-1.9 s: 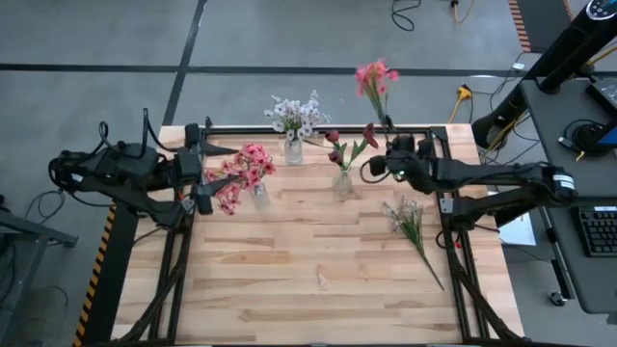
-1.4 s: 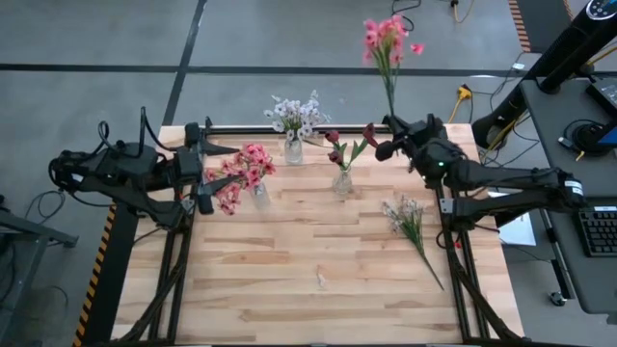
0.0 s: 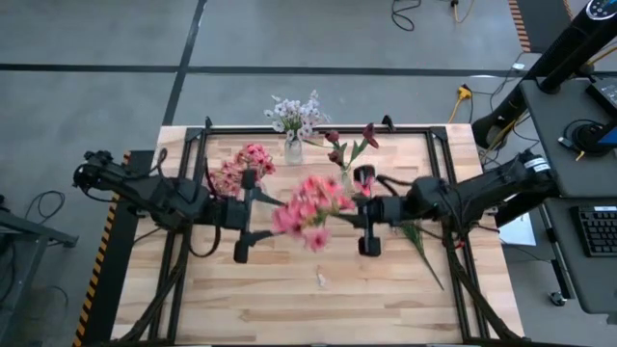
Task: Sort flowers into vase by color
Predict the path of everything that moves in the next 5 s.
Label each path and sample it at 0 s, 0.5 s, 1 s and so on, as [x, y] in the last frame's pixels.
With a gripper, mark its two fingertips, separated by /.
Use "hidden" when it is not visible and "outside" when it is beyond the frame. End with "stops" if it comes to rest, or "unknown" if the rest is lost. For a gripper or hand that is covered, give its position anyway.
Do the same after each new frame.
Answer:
pink flower bunch with green stem: [312, 212] [331, 241] [349, 271] [359, 285] [359, 275] [360, 264] [357, 266] [352, 274] [348, 265] [347, 260] [349, 256]
robot's left gripper: [290, 208]/[288, 231] [302, 237]/[299, 260] [317, 250]/[316, 272] [329, 266]/[329, 277] [323, 268]/[323, 269] [312, 264]/[312, 264] [303, 256]/[303, 256] [298, 257]/[298, 257] [295, 257]/[295, 257] [295, 256]/[295, 256] [293, 252]/[295, 259]
robot's right gripper: [328, 211]/[328, 211] [320, 245]/[320, 244] [319, 266]/[319, 265] [321, 271]/[321, 271] [319, 273]/[319, 272] [310, 265]/[309, 258] [305, 258]/[305, 242] [307, 264]/[306, 245] [304, 268]/[303, 247] [295, 262]/[295, 249] [296, 256]/[296, 256]

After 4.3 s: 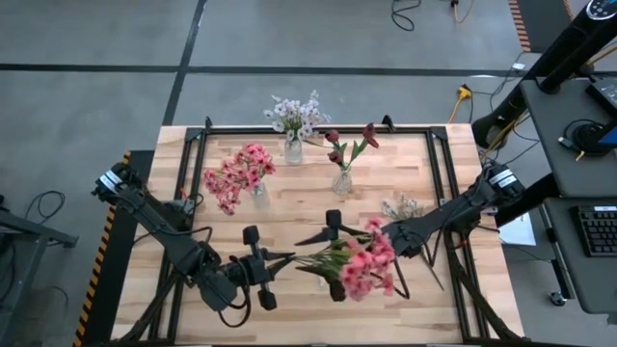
pink flower bunch with green stem: [347, 260] [347, 260] [352, 251] [334, 215] [316, 195] [309, 189] [306, 186] [301, 184] [292, 181] [288, 180] [287, 179]
robot's left gripper: [296, 256]/[296, 256] [294, 253]/[295, 255] [286, 258]/[288, 273] [263, 246]/[267, 261] [241, 229]/[242, 245] [235, 216]/[237, 230] [234, 214]/[240, 232] [233, 208]/[240, 224] [232, 205]/[240, 221] stops
robot's right gripper: [296, 267]/[296, 246] [295, 257]/[295, 255] [302, 247]/[302, 246] [297, 213]/[297, 212] [282, 200]/[282, 199] [273, 185]/[273, 185] [274, 192]/[274, 192] [268, 190]/[268, 189] [261, 182]/[261, 182] stops

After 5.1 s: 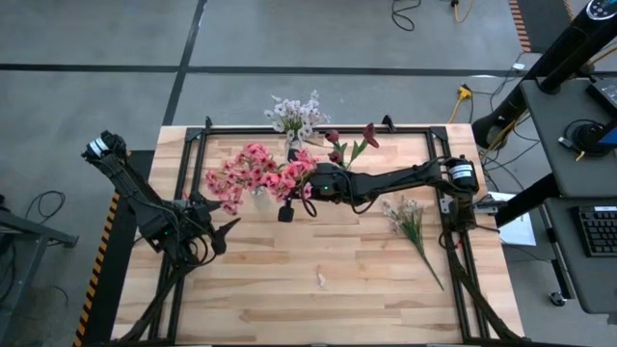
robot's left gripper: [231, 202]/[240, 218] [231, 202]/[240, 218] [231, 202]/[240, 217] [231, 200]/[239, 216] [229, 196]/[239, 212] [229, 196]/[239, 209] [235, 203]/[244, 218] [248, 240]/[245, 256] [241, 206]/[244, 217] [237, 187]/[243, 197] [239, 189]/[246, 200]

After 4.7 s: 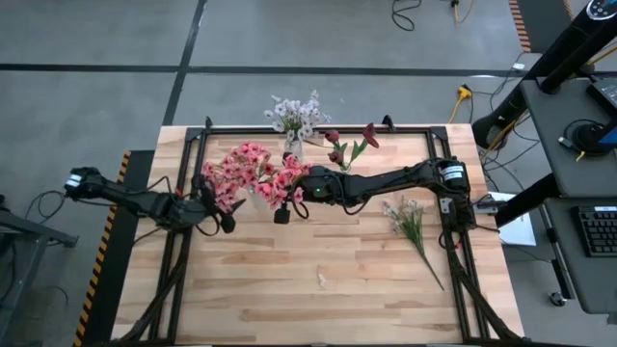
robot's left gripper: [239, 188]/[245, 198] [240, 187]/[248, 202] [243, 185]/[253, 201] [244, 183]/[256, 199] [249, 186]/[260, 201] [251, 184]/[262, 199] stops

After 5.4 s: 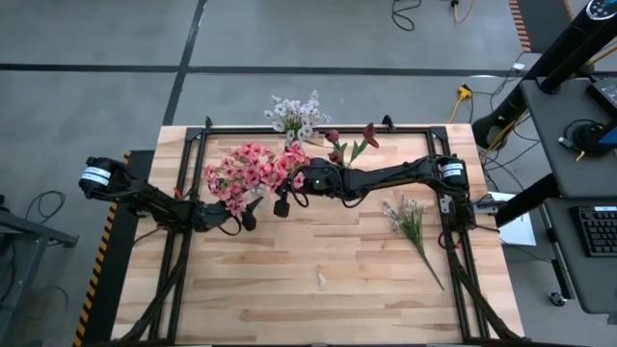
pink flower bunch with green stem: [279, 171] [279, 170] [279, 169] [280, 169] [280, 166] [275, 161] [270, 159] [268, 158] [261, 160] [250, 162] [245, 165]

